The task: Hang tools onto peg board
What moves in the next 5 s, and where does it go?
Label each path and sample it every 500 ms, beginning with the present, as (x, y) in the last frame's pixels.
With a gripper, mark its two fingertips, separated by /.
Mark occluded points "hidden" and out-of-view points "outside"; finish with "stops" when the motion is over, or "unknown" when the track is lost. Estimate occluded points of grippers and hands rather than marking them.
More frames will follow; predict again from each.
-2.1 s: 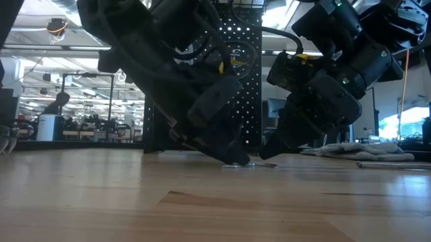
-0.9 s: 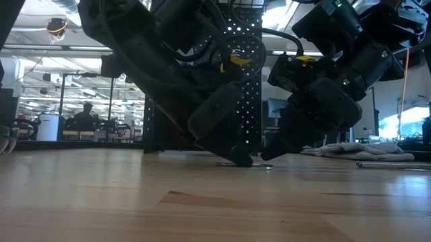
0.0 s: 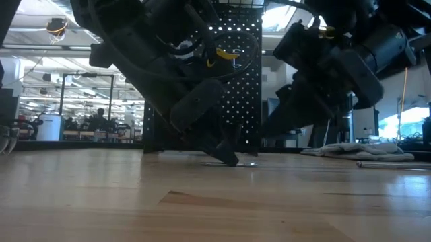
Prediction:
small bent metal hook: (229, 165) (231, 165) (231, 166) (231, 166) (231, 166) (231, 165) (230, 164) (230, 162) (230, 159) (228, 122) (224, 94)
robot's left gripper: (233, 163)/(233, 163) (234, 163)/(234, 163) (230, 151)/(233, 151) (217, 177)/(220, 180) (220, 177)/(221, 177) (224, 175)/(224, 175) (230, 159)/(230, 159) (232, 157)/(232, 157) (232, 156)/(232, 155) (179, 113)/(180, 110) (150, 119)/(146, 116)
robot's right gripper: (261, 132)/(260, 132) (271, 162)/(253, 148) (261, 153)/(249, 142) (263, 156)/(251, 145) (272, 163)/(253, 149) (262, 171)/(244, 151) (262, 170)/(248, 156) (250, 160)/(244, 152) (249, 158)/(249, 158) (253, 121)/(253, 121) (233, 94)/(233, 94)

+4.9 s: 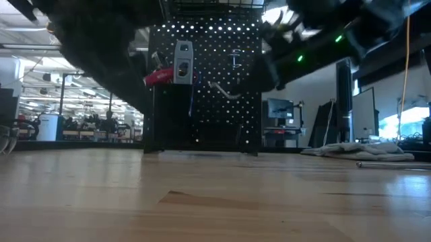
small bent metal hook: (226, 91) (222, 100) hidden hidden hidden hidden hidden hidden hidden hidden hidden
long silver socket wrench: (400, 166) (400, 166) (400, 166) (400, 166) (403, 167) (392, 167) (380, 167) (380, 167) (375, 161) (354, 132) (323, 89)
robot's left gripper: (152, 111)/(147, 106) (151, 126)/(148, 122) (149, 129)/(146, 125) (155, 128)/(154, 124) (154, 129)/(153, 125) (151, 127)/(149, 123) (156, 81)/(153, 72) (157, 85)/(156, 76) (161, 85)/(159, 78) (161, 84)/(160, 77) (163, 77)/(161, 68)
robot's right gripper: (232, 87)/(233, 87) (227, 93)/(229, 94) (269, 65)/(267, 75) (414, 120)/(392, 125) outside/(421, 178) (403, 165)/(402, 165) (365, 120)/(365, 120) outside/(422, 138) outside/(422, 180) (411, 172)/(411, 172) (348, 104)/(348, 104)

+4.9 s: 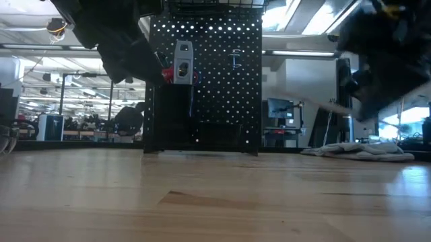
long silver socket wrench: (337, 109) (273, 55) (231, 56) (219, 87) (221, 126) (222, 165) (217, 165) (214, 165) (219, 146) (220, 98) (214, 44)
robot's left gripper: (161, 81)/(159, 73) outside (122, 54)/(121, 43) (156, 38)/(155, 28) (157, 66)/(157, 57) (158, 66)/(158, 58) (159, 66)/(159, 59) (159, 66)/(158, 58) (144, 52)/(142, 41) (129, 78)/(127, 63) (167, 54)/(165, 29)
robot's right gripper: (368, 121)/(368, 122) (285, 59)/(285, 59) (246, 70)/(246, 70) (232, 51)/(232, 51) (249, 56)/(243, 66) (259, 123)/(256, 131) (249, 180)/(250, 178) (251, 189)/(252, 188) (258, 159)/(258, 159) (254, 100)/(254, 100) (235, 49)/(235, 49)

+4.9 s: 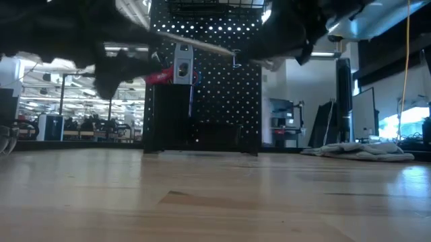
long silver socket wrench: (217, 50) (205, 17) (199, 11) (196, 12) (162, 13) (159, 28) (166, 71) (166, 86) (167, 98) stops
robot's left gripper: (160, 71)/(159, 47) (192, 5)/outside (194, 2)/outside outside outside (164, 29)/(165, 29) (176, 60)/(178, 59) (176, 66)/(179, 65) (163, 52)/(168, 48) (110, 63)/(112, 57) outside
robot's right gripper: (241, 59)/(241, 59) (221, 24)/(221, 24) (219, 19)/(219, 19) (221, 23)/(222, 26) (251, 5)/(252, 10) (248, 32)/(250, 35) (250, 34)/(252, 38) (251, 33)/(252, 39) (254, 37)/(255, 43) (264, 49)/(264, 54) (281, 82)/(281, 87)

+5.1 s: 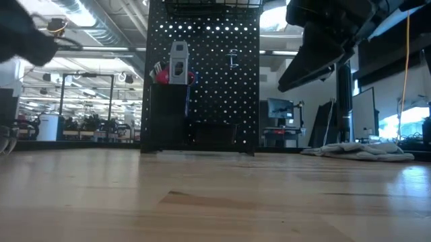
clear safety glasses: (5, 140) (7, 138) (39, 114) hidden hidden hidden hidden hidden hidden hidden hidden
robot's left gripper: outside outside outside outside outside outside outside outside (112, 24)/(105, 13) (112, 34)/(106, 23) (115, 33)/(110, 24)
robot's right gripper: (282, 84)/(282, 89) (283, 82)/(283, 88) (298, 78)/(295, 85) (271, 63)/(274, 70) outside outside outside outside outside outside outside

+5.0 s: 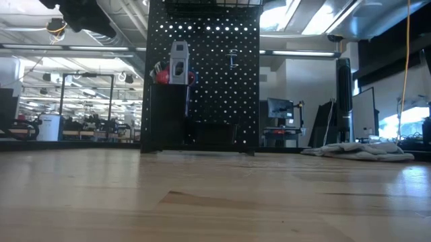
robot's left gripper: (115, 33)/(110, 24) (113, 34)/(108, 23) (113, 34)/(108, 23) (115, 30)/(110, 18) outside outside (90, 7)/(90, 6) (101, 44)/(100, 44) (91, 35)/(91, 35) (101, 44)/(100, 44) (106, 49)/(105, 48)
robot's right gripper: outside outside outside outside outside outside outside (350, 14)/(348, 17) (366, 40)/(363, 43) (373, 34)/(369, 37) (362, 48)/(360, 50)

